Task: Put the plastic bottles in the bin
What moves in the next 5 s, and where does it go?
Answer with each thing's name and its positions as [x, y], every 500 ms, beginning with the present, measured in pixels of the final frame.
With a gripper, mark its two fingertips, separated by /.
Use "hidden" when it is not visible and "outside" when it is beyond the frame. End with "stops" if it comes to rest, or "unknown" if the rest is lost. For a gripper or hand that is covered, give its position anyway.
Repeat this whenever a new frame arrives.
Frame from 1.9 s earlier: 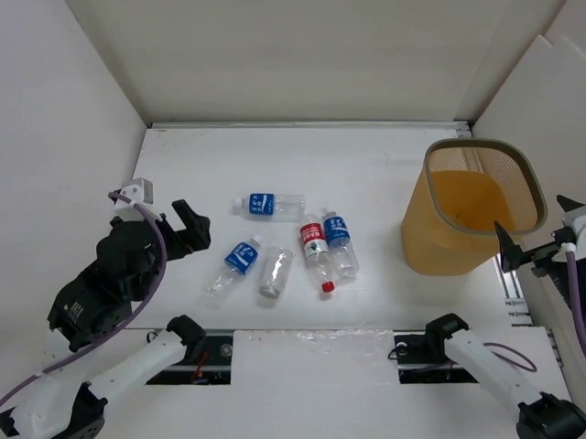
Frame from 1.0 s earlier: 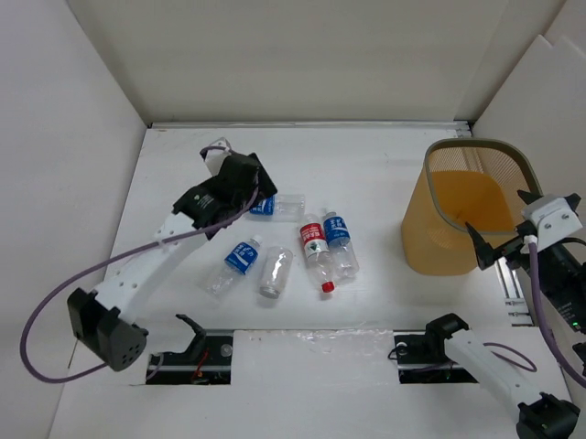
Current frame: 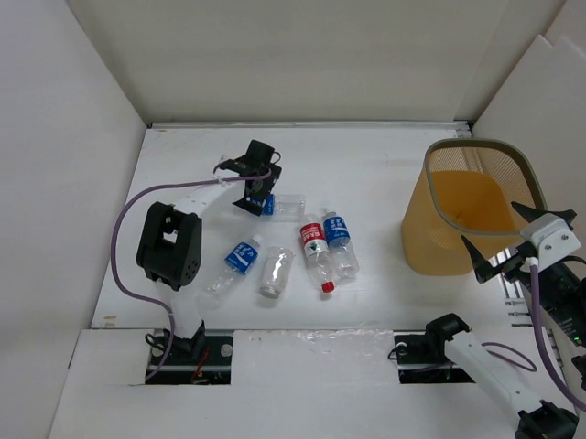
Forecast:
clear bottle with blue label: [270, 206] [265, 204] [265, 200] [264, 140] [255, 125] [264, 142] [285, 136] [316, 119] [468, 129] [450, 196] hidden
robot's left gripper: [262, 207]/[276, 180] [253, 214]/[264, 191] [250, 204]/[257, 189] [239, 151]/[252, 138] [228, 91]/[248, 90] [262, 114]/[276, 128] [262, 121]/[275, 140] [237, 113]/[267, 126] [221, 172]/[255, 165] [209, 197]/[245, 191] [228, 235]/[260, 231]
robot's right gripper: [462, 232]/[510, 200] [462, 232]/[509, 201] [461, 233]/[507, 201] [439, 219]/[480, 180] [363, 175]/[385, 131] [296, 180]/[306, 134] [258, 188]/[264, 156] [307, 144]/[316, 128] [462, 146]/[484, 139] [455, 165]/[500, 154] [446, 170]/[490, 149]

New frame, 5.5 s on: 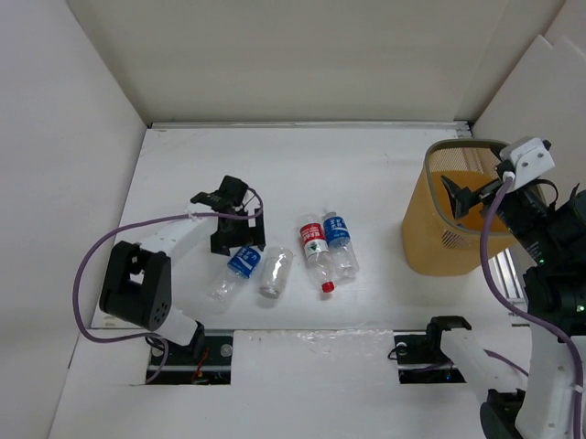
clear bottle with blue label: [236, 271] [234, 274] [234, 271] [232, 207] [252, 136] [264, 125] [273, 125] [319, 114] [418, 132] [461, 182] hidden
robot's left gripper: [230, 253]/[262, 249] [229, 259]/[259, 256] [236, 258]/[246, 257] [226, 197]/[239, 194] [247, 111]/[260, 110] [268, 98]/[278, 100] [271, 94]/[279, 98] [259, 99]/[283, 106] [243, 151]/[274, 144] [251, 199]/[284, 195] [260, 248]/[293, 245]
robot's right gripper: [442, 174]/[488, 145] [441, 176]/[487, 146] [443, 175]/[490, 145] [416, 171]/[453, 135] [337, 159]/[349, 117] [287, 169]/[293, 128] [267, 164]/[276, 129] [280, 153]/[286, 135] [453, 139]/[473, 131] [453, 150]/[494, 138] [448, 161]/[492, 143]

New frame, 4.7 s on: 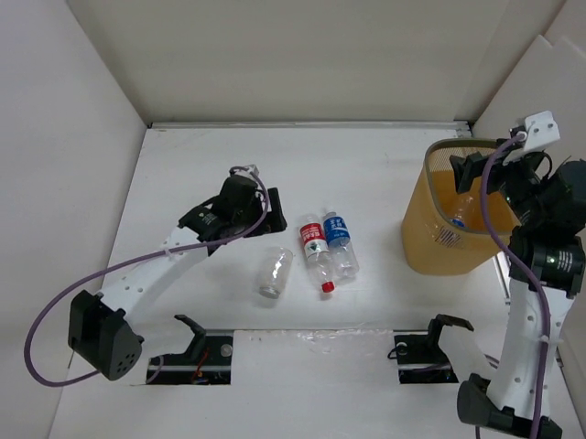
clear unlabeled plastic jar: [276, 273] [276, 273] [277, 274] [270, 251] [271, 157] [283, 160] [275, 163] [268, 162] [271, 160] [290, 155] [352, 140]
robot's left gripper: [253, 228]/[285, 224] [262, 258]/[295, 257] [267, 265]/[287, 264] [257, 239]/[281, 236] [251, 134]/[278, 128] [271, 136]/[296, 136] [266, 138]/[290, 141] [261, 137]/[285, 140] [256, 136]/[282, 139] [266, 125]/[297, 137] [244, 143]/[278, 140]
robot's right gripper: [453, 155]/[497, 140] [444, 163]/[487, 145] [442, 166]/[485, 147] [398, 175]/[428, 146] [305, 196]/[316, 158] [283, 188]/[294, 150] [266, 181]/[278, 145] [256, 178]/[268, 145] [253, 176]/[262, 147] [271, 173]/[282, 150] [340, 136]/[360, 113]

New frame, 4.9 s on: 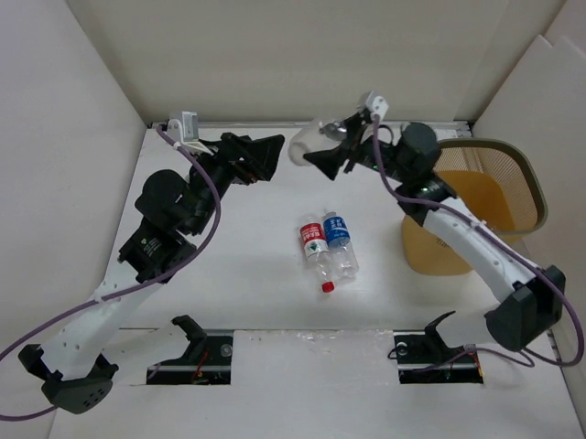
clear unlabeled plastic jar: [317, 140] [465, 142] hidden hidden hidden hidden hidden hidden hidden hidden hidden
clear bottle with red label and cap: [317, 252] [317, 252] [317, 252] [317, 252] [317, 251] [308, 253] [292, 234] [289, 199] [288, 189] [297, 179] [365, 143]
robot's left gripper: [249, 136]/[282, 135] [280, 176]/[313, 175] [291, 198]/[324, 194] [289, 223]/[321, 217] [287, 237]/[318, 230] [290, 239]/[309, 234] [274, 229]/[285, 226] [276, 163]/[289, 161] [283, 159]/[296, 163] [285, 155]/[306, 166] [261, 158]/[296, 159]
robot's right gripper: [304, 153]/[319, 130] [440, 146]/[474, 134] [453, 158]/[496, 151] [455, 162]/[501, 151] [447, 174]/[492, 159] [446, 176]/[490, 159] [420, 190]/[455, 168] [348, 204]/[363, 169] [288, 218]/[292, 185] [273, 203]/[274, 197] [346, 147]/[354, 134]

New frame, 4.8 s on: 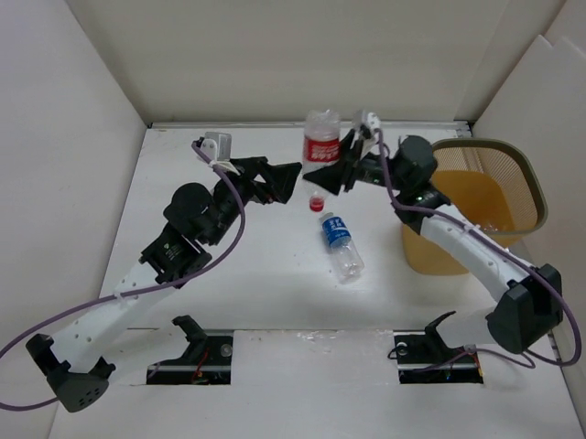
clear bottle with red label and cap: [320, 156] [466, 114] [456, 167] [452, 211] [455, 219] stops
clear bottle with blue label: [342, 244] [342, 244] [342, 244] [342, 244] [342, 244] [341, 244] [330, 233] [305, 201] [294, 170] [304, 161] [392, 132]
robot's left gripper: [266, 157]/[299, 162] [276, 178]/[311, 178] [282, 191]/[315, 192] [293, 208]/[326, 207] [313, 234]/[343, 224] [321, 237]/[349, 223] [334, 233]/[341, 229] [294, 172]/[308, 166] [282, 165]/[296, 161] [275, 163]/[305, 157] [259, 174]/[291, 163]
robot's right gripper: [303, 175]/[307, 161] [435, 126]/[448, 115] [455, 145]/[471, 140] [452, 143]/[489, 134] [437, 150]/[474, 134] [432, 154]/[468, 138] [422, 159]/[456, 140] [348, 195]/[365, 161] [297, 209]/[308, 175] [281, 197]/[287, 183] [367, 140]/[382, 127]

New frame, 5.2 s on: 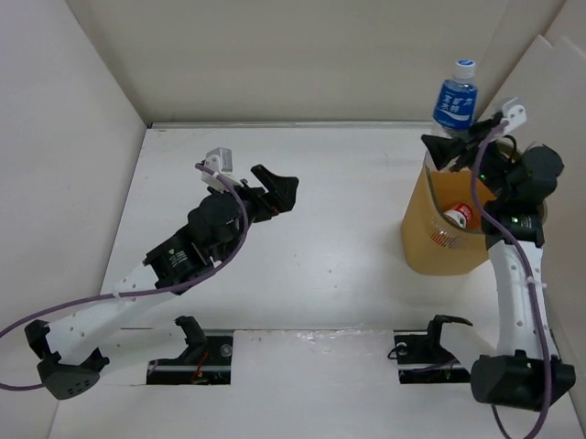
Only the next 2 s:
clear bottle with blue label: [454, 114] [458, 164] [455, 194] stops
robot's left gripper: [262, 187]/[295, 178] [276, 195]/[311, 190] [238, 191]/[277, 186] [150, 191]/[184, 181] [138, 198]/[173, 188]
robot's right gripper: [422, 135]/[440, 124] [433, 158]/[463, 144] [449, 169]/[499, 139] [485, 212]/[550, 190] [494, 219]/[561, 200]

